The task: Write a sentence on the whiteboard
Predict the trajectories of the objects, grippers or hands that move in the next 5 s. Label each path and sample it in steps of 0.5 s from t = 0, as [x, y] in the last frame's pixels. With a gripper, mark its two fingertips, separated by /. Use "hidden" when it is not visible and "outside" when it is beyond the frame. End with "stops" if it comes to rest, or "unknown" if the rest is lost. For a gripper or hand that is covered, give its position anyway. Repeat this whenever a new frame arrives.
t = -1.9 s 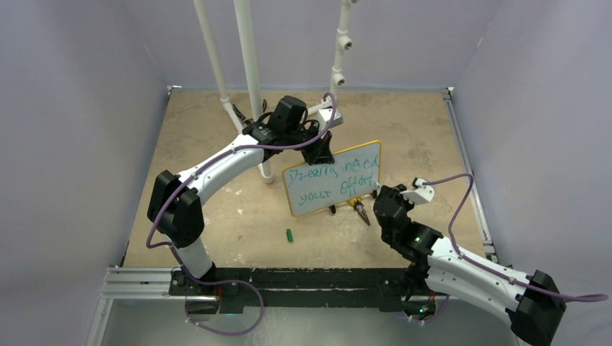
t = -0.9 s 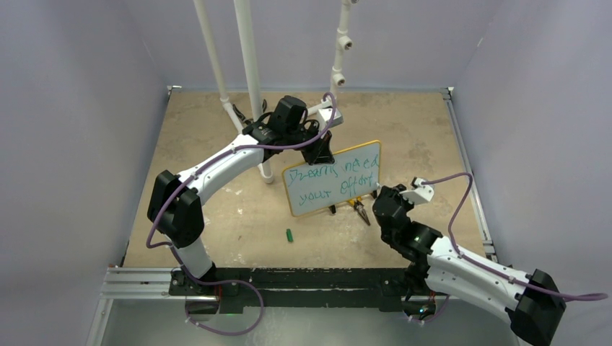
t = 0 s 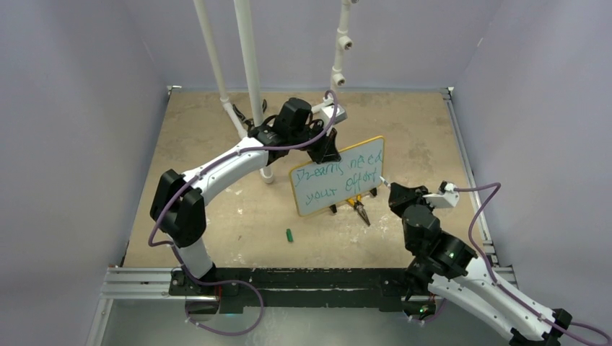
white marker: [391, 185] [388, 186] [386, 183] [384, 183] [380, 182] [378, 183] [374, 185] [367, 187] [351, 204] [331, 227] [328, 232]
green marker cap: [289, 235] [289, 235] [289, 235] [289, 235] hidden hidden hidden hidden hidden [308, 239] [309, 240]
robot's left gripper: [340, 157]/[341, 158] [346, 153]/[348, 155] [315, 128]/[333, 141] [266, 176]/[281, 179] [281, 225]/[294, 226] [284, 231]/[293, 233] [278, 235]/[283, 236] [283, 234]/[286, 235] [303, 229]/[305, 231] [308, 239]/[309, 241] [309, 242]/[310, 244]
robot's right gripper: [394, 183]/[396, 184] [391, 185]/[392, 185] [392, 182]/[393, 183] [388, 181]/[389, 181] [383, 181]/[385, 181] [383, 182]/[384, 182] [381, 183]/[382, 183] [376, 185]/[378, 185] [346, 199]/[348, 198] [331, 223]/[332, 222] [333, 225]/[334, 224]

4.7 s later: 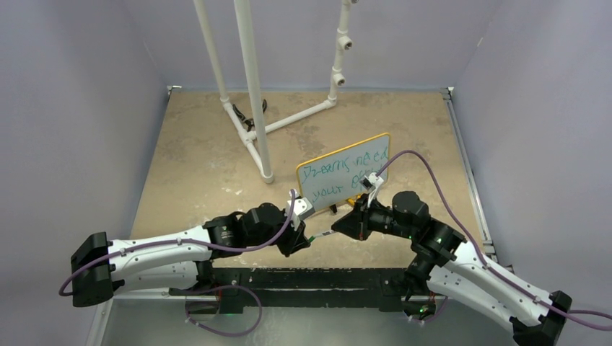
white marker: [327, 232] [328, 232] [329, 232] [329, 232] [329, 232] [328, 234] [326, 237] [325, 238] [324, 238] [322, 240] [318, 244]
green marker cap: [309, 240] [310, 241] [311, 242] [310, 243] [310, 244] [309, 245] [309, 246] [308, 247] [307, 247] [306, 249] [303, 254]
robot's left gripper: [308, 241]/[310, 243] [309, 242]/[310, 244] [309, 243]/[311, 245] [310, 245]/[311, 247] [309, 245]/[310, 248] [308, 245]/[310, 247] [308, 246]/[309, 248] [307, 248]/[308, 250] [307, 246]/[308, 249] [305, 249]/[306, 251] [303, 253]/[304, 255]
robot's right gripper: [332, 225]/[333, 224] [334, 225]/[335, 224] [334, 225]/[335, 224] [333, 227]/[334, 227] [333, 225]/[333, 224] [333, 226]/[334, 225] [332, 229]/[333, 228] [330, 230]/[331, 229] [329, 230]/[330, 229] [325, 233]/[326, 232] [320, 237]/[320, 236]

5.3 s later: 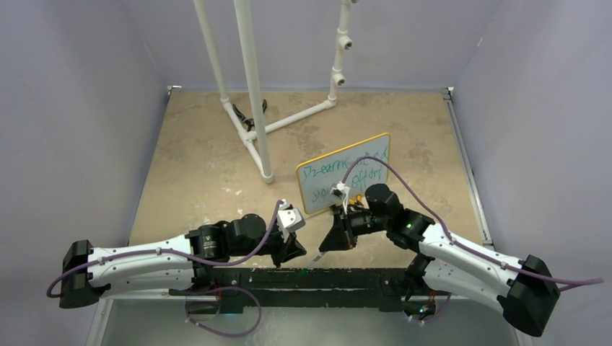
white marker: [320, 254] [324, 239] [340, 216] [366, 188] [378, 178] [379, 178] [379, 179] [375, 179] [358, 179] [342, 173] [339, 162]
green marker cap: [305, 271] [317, 289] [322, 298] [323, 300] [323, 302] hidden hidden hidden hidden [288, 228] [289, 228]
robot's left gripper: [306, 250]/[307, 251] [305, 241]/[308, 247] [304, 261]/[309, 266] [326, 278]/[333, 283] [325, 290]/[334, 293] [318, 291]/[329, 294] [320, 296]/[324, 297] [311, 262]/[314, 262] [281, 226]/[283, 225] [271, 221]/[287, 215] [303, 169]/[319, 171]
robot's right gripper: [319, 247]/[320, 246] [319, 240]/[320, 239] [348, 197]/[349, 196] [376, 178]/[377, 178] [384, 175]/[386, 175] [385, 175]/[387, 175] [385, 176]/[386, 176] [383, 177]/[384, 176] [367, 178]/[368, 177] [348, 173]/[349, 172] [347, 159]/[348, 159]

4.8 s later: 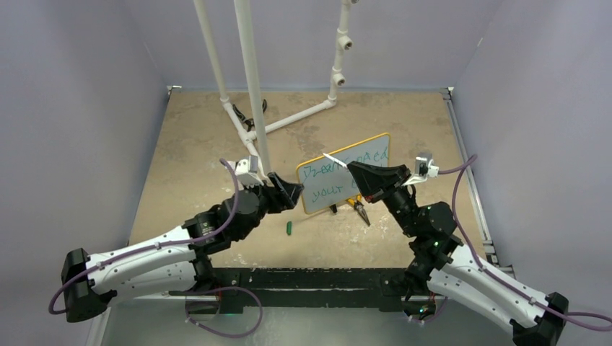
white marker: [339, 162] [337, 160] [336, 158] [334, 157] [332, 163] [331, 169] [339, 171] [345, 172] [346, 173] [345, 175] [323, 194]
green marker cap: [289, 228] [289, 228] [289, 228] [289, 228] [289, 228] [289, 228] [289, 228] hidden hidden hidden [291, 192]
robot's left gripper: [284, 187]/[302, 185] [324, 157]/[338, 163] [335, 156]/[338, 157] [331, 152]/[332, 152] [330, 157]/[331, 157] [331, 170]/[333, 171] [315, 181]/[324, 185] [285, 222]/[294, 223] [285, 223]/[294, 224] [289, 221]/[291, 221] [288, 195]/[290, 195]
robot's right gripper: [349, 163]/[350, 162] [348, 159]/[348, 159] [347, 162]/[348, 161] [344, 176]/[353, 167] [328, 183]/[345, 164] [323, 193]/[327, 185] [332, 184]/[333, 184] [339, 185]/[339, 185] [339, 188]/[339, 188] [338, 189]/[338, 189] [322, 205]/[322, 205]

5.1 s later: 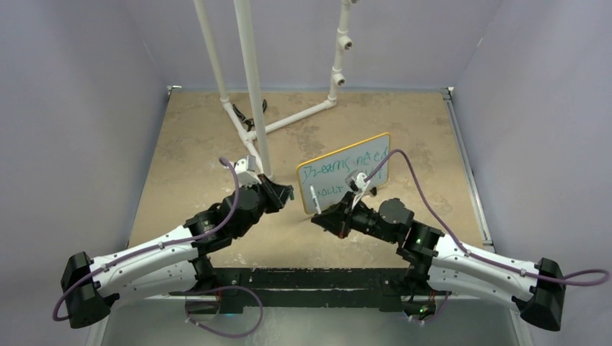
white marker: [316, 201] [308, 210] [307, 206] [307, 202] [309, 197] [313, 187] [321, 184] [318, 188] [315, 191] [313, 195] [313, 196]
green marker cap: [291, 192] [294, 179] [298, 181] [302, 183] [306, 181] [312, 169] [319, 165] [314, 170] [313, 176] [311, 181] [310, 183]
robot's left gripper: [289, 187]/[291, 187] [290, 173]/[291, 172] [296, 175]/[297, 175] [299, 177]/[300, 176] [302, 182]/[302, 182] [305, 191]/[306, 191] [301, 163]/[312, 169] [310, 164]/[325, 171] [315, 165]/[320, 168] [313, 172]/[316, 173] [313, 174]/[315, 175]
robot's right gripper: [313, 216]/[314, 215] [307, 227]/[307, 226] [305, 221]/[305, 221] [306, 220]/[306, 220] [307, 214]/[308, 214] [307, 203]/[308, 203] [314, 199]/[314, 199] [311, 205]/[311, 204] [309, 207]/[310, 207] stops

